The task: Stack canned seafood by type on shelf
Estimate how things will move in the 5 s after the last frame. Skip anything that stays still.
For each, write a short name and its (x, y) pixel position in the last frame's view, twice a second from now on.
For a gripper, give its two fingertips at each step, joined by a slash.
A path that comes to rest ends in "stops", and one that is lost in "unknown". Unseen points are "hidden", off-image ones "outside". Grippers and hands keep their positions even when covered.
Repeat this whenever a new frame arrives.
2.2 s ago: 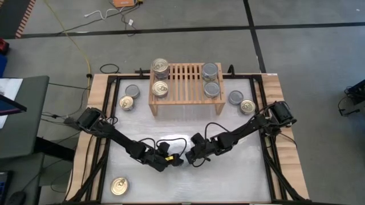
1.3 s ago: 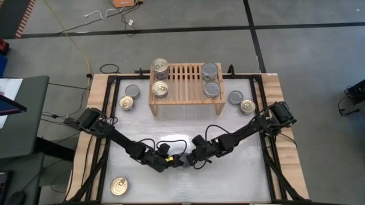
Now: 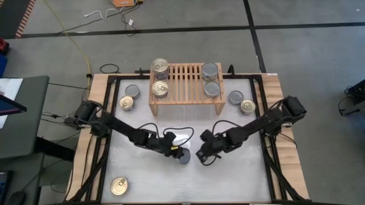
silver can: (182, 156) (186, 146) (188, 142) (194, 130) (200, 119) (203, 99) (208, 83) (214, 85) stops
robot's left gripper: (181, 154)/(184, 155) (184, 144)/(187, 145) (186, 140)/(188, 141) (193, 134)/(194, 135) (198, 116)/(200, 117) (197, 94)/(200, 94) (206, 81)/(209, 81) (212, 85)/(215, 85) stops
robot's right gripper: (200, 150)/(202, 148) (217, 148)/(219, 145) (223, 153)/(226, 150) (221, 153)/(223, 150) (219, 152)/(222, 150) (219, 152)/(221, 149) (217, 148)/(219, 146) stops

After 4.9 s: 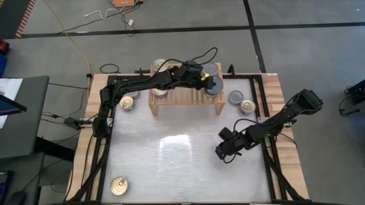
robot's left gripper: (210, 85)/(214, 85) (208, 86)/(215, 87) (209, 86)/(215, 88) (208, 86)/(215, 89) (209, 86)/(216, 89) (210, 86)/(217, 90) (209, 82)/(215, 87) (195, 78)/(201, 85) (168, 81)/(173, 89) (144, 87)/(147, 95) (141, 86)/(145, 94)
robot's right gripper: (217, 148)/(219, 146) (217, 148)/(219, 146) (217, 148)/(219, 146) (217, 148)/(219, 145) (217, 148)/(219, 145) (217, 148)/(219, 145) (217, 148)/(219, 146) (216, 146)/(218, 144) (222, 130)/(225, 128) (225, 109)/(225, 109) (219, 104)/(219, 104)

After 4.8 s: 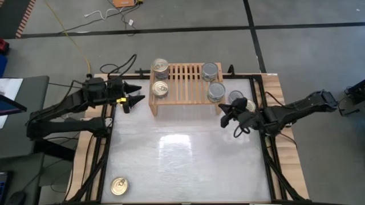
gold pull-tab can: (127, 104) (127, 104) (127, 104) (127, 104) (127, 104) (127, 104) (127, 104) (127, 104) (127, 104) (128, 106) (134, 121)
robot's left gripper: (142, 88)/(145, 96) (141, 85)/(145, 93) (140, 83)/(145, 91) (140, 83)/(145, 91) (142, 86)/(148, 92) (133, 82)/(142, 85) (125, 93)/(133, 95) (123, 96)/(132, 98) (121, 97)/(128, 98) (126, 100)/(127, 100) (127, 116)/(127, 116)
robot's right gripper: (219, 105)/(219, 105) (220, 101)/(220, 101) (218, 99)/(218, 98) (217, 97)/(217, 97) (221, 99)/(222, 99) (221, 126)/(222, 126) (222, 135)/(222, 135) stops

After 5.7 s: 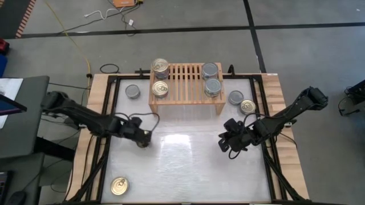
gold pull-tab can: (143, 141) (169, 149) (178, 151) stops
robot's left gripper: (145, 138)/(145, 138) (172, 147)/(172, 147) (183, 140)/(183, 140) (160, 141)/(160, 141) (163, 153)/(163, 153) (164, 149)/(164, 149) (168, 154)/(168, 154) (171, 157)/(171, 157) (170, 148)/(170, 148) (168, 141)/(168, 141) (152, 129)/(152, 129)
robot's right gripper: (219, 136)/(220, 135) (219, 136)/(220, 136) (220, 137)/(220, 137) (214, 139)/(214, 138) (197, 141)/(197, 141) (187, 140)/(187, 140) (188, 141)/(188, 141) (184, 141)/(185, 141) (185, 152)/(186, 152) (186, 155)/(186, 155) (206, 150)/(206, 149)

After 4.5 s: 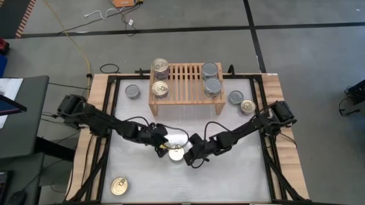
robot's left gripper: (168, 141)/(168, 141) (152, 129)/(152, 129) (153, 132)/(153, 132) (157, 134)/(158, 136) (160, 135)/(161, 137) (160, 135)/(161, 137) (160, 135)/(161, 137) (160, 136)/(161, 138) (159, 138)/(160, 140) stops
robot's right gripper: (186, 155)/(186, 155) (206, 150)/(206, 149) (201, 153)/(202, 153) (187, 146)/(190, 145) (185, 147)/(189, 147) (183, 149)/(186, 149) stops

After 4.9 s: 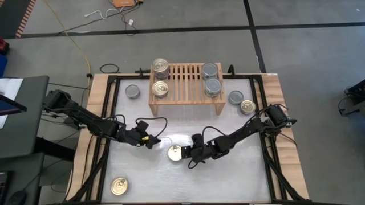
robot's left gripper: (158, 139)/(161, 141) (162, 145)/(165, 146) (167, 149)/(169, 150) (165, 150)/(168, 151) (164, 149)/(168, 150) (162, 148)/(169, 151) (163, 150)/(170, 150) (164, 150)/(171, 150) (165, 148)/(172, 148) (163, 153)/(171, 150) (162, 156)/(170, 152)

